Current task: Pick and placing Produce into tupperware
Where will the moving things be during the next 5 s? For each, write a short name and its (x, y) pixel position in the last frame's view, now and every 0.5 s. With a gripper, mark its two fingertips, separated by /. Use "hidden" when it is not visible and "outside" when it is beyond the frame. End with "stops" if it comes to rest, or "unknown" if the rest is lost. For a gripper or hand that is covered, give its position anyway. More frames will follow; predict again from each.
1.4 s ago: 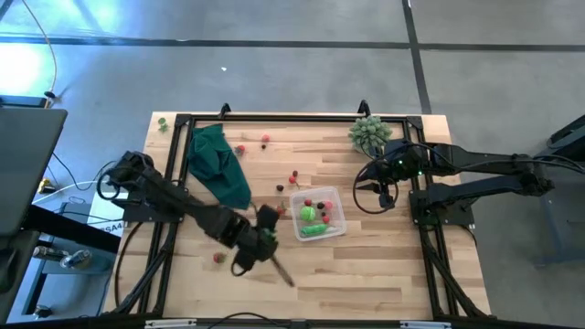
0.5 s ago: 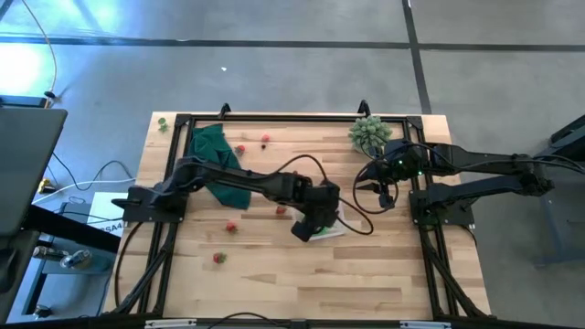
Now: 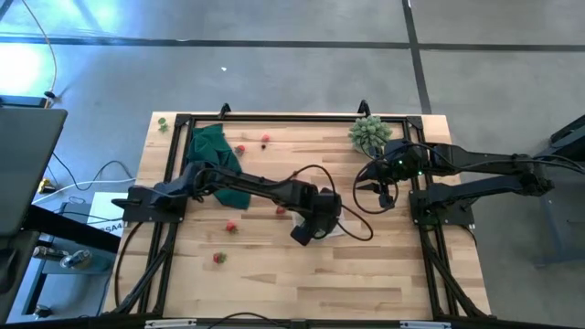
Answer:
robot's left gripper: (328, 219)/(319, 230) (326, 216)/(318, 228) (327, 214)/(317, 228) (321, 206)/(314, 220) (296, 188)/(291, 204) (274, 189)/(273, 204) (277, 196)/(278, 210) (284, 200)/(285, 214) stops

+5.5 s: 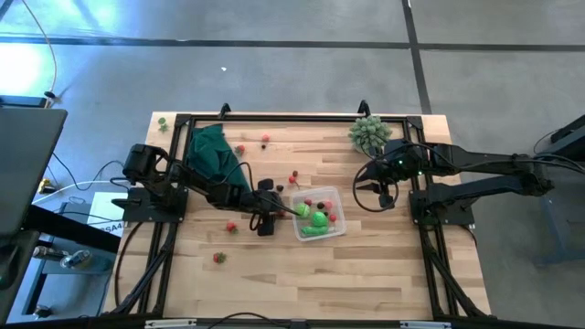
red strawberry: (281, 210) (281, 210) (288, 200) (295, 190) hidden hidden hidden hidden hidden hidden hidden
robot's left gripper: (285, 206)/(285, 215) (285, 207)/(285, 215) (286, 199)/(286, 207) (296, 186)/(296, 195) (318, 194)/(316, 203) (316, 201)/(314, 209) (309, 209)/(305, 218) (308, 212)/(304, 220) (308, 211)/(303, 222) (306, 212)/(302, 223) (302, 221)/(296, 231)

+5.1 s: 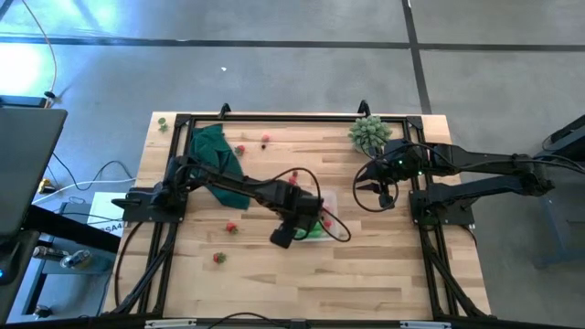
robot's left gripper: (300, 221)/(295, 231) (300, 215)/(296, 225) (290, 166)/(287, 177) (271, 126)/(270, 136) (268, 129)/(268, 138) (265, 130)/(265, 138) (262, 130)/(262, 138) (266, 132)/(266, 141) stops

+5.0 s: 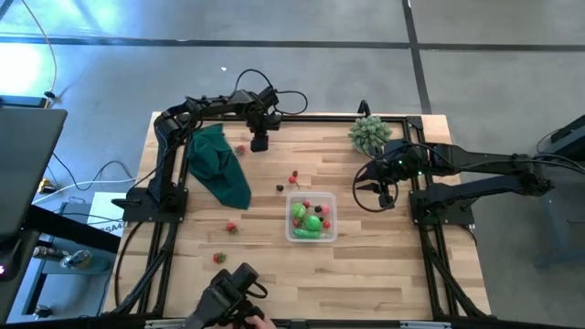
robot's left gripper: (266, 135)/(266, 143) (266, 135)/(266, 143) (267, 139)/(267, 144) (267, 139)/(267, 144) (273, 133)/(273, 138) (291, 135)/(290, 141) (305, 180)/(302, 186) (311, 212)/(308, 218) (309, 219)/(307, 225) (308, 217)/(304, 227) (292, 184)/(291, 193)

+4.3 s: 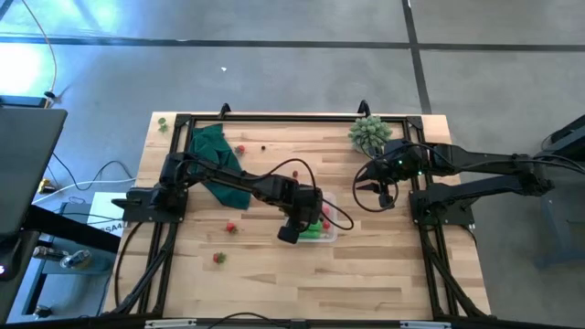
robot's left gripper: (309, 217)/(305, 226) (306, 205)/(303, 214) (270, 148)/(272, 156) (246, 136)/(249, 142) (242, 141)/(245, 145) (239, 141)/(242, 146) (241, 144)/(244, 149) (239, 141)/(243, 149) (238, 148)/(243, 156) (239, 145)/(243, 154) (241, 146)/(244, 151)

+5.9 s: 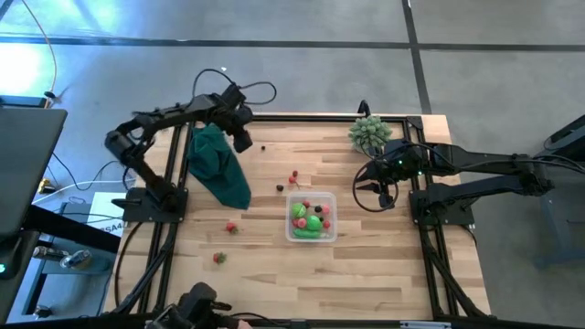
red strawberry: hidden (273, 134) (298, 178) hidden hidden hidden (311, 211) stops
robot's left gripper: (247, 135)/(249, 141) (276, 131)/(277, 139) (302, 172)/(301, 181) (312, 201)/(309, 209) (310, 211)/(307, 219) (310, 210)/(306, 219) (310, 205)/(307, 214) (291, 174)/(289, 183) (283, 170)/(280, 179) (279, 178)/(277, 187) (279, 178)/(277, 187)

